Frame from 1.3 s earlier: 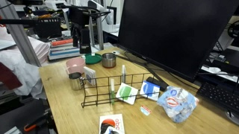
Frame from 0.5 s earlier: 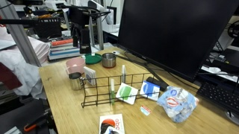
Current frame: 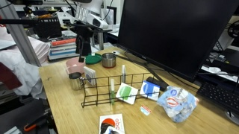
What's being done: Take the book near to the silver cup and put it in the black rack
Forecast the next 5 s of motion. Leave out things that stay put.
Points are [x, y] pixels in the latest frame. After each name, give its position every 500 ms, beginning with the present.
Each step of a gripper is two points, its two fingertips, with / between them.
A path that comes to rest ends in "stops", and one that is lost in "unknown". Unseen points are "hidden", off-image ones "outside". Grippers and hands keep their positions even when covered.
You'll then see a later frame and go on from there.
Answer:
gripper: [82, 62]/[78, 54] [83, 64]/[80, 56] [83, 63]/[84, 56] [87, 66]/[92, 58] [87, 66]/[92, 58] [88, 68]/[96, 61] [88, 69]/[97, 62] [86, 76]/[94, 69] stops

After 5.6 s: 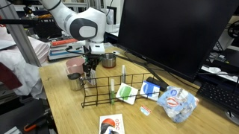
small white book with purple picture: [90, 76] [89, 76] [88, 71] [86, 64] [86, 60] [88, 60] [89, 67] [89, 69] [92, 72] [98, 80] [100, 83]
gripper: [88, 76]/[94, 71] [90, 75]/[92, 73] [92, 73]/[93, 72] [89, 65]/[91, 64] [85, 54]/[86, 52] [87, 57]/[89, 55] [88, 65]/[91, 64] [87, 65]/[90, 64] [90, 68]/[94, 68] [97, 78]/[100, 77] [99, 81]/[102, 80]

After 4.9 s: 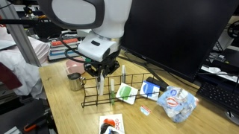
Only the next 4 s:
small white book with purple picture: [100, 83] [101, 83] [103, 86] [104, 89] [104, 93] stops
small white and green book: [112, 92] [112, 92] [112, 92] [112, 92] [113, 92] [113, 92] [116, 92] [118, 92] [118, 92]
gripper: [99, 81]/[102, 80] [100, 80]/[103, 80] [102, 82]/[105, 82] [104, 87]/[107, 87] [103, 91]/[106, 91] [103, 92]/[106, 92] [99, 91]/[110, 91] [95, 89]/[112, 89] [97, 82]/[114, 81]

